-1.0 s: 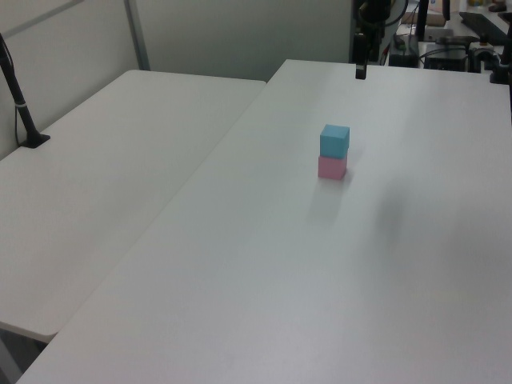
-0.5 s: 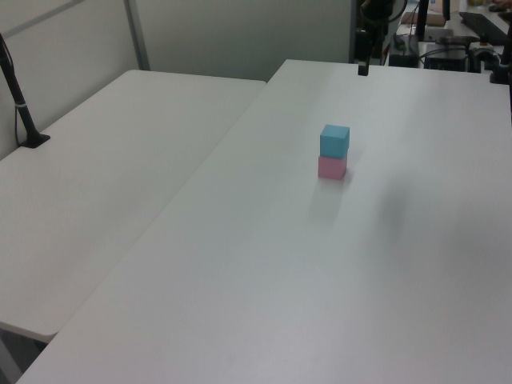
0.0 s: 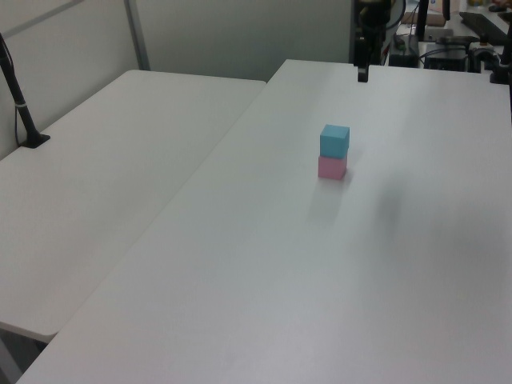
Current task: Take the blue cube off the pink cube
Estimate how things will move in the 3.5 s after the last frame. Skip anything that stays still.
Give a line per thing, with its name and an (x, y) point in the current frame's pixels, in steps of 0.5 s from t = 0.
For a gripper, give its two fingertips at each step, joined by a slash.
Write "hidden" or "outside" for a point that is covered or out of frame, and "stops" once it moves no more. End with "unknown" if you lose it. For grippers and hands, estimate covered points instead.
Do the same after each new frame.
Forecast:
blue cube: (334, 142) (334, 142) (334, 143) (329, 144) (318, 178) (313, 211) stops
gripper: (375, 68)/(364, 85) (350, 113)/(339, 131) (342, 133)/(333, 152) (336, 141)/(331, 152) (323, 175)/(319, 189) (319, 206)/(313, 225) (338, 133)/(327, 156) (370, 83)/(360, 102)

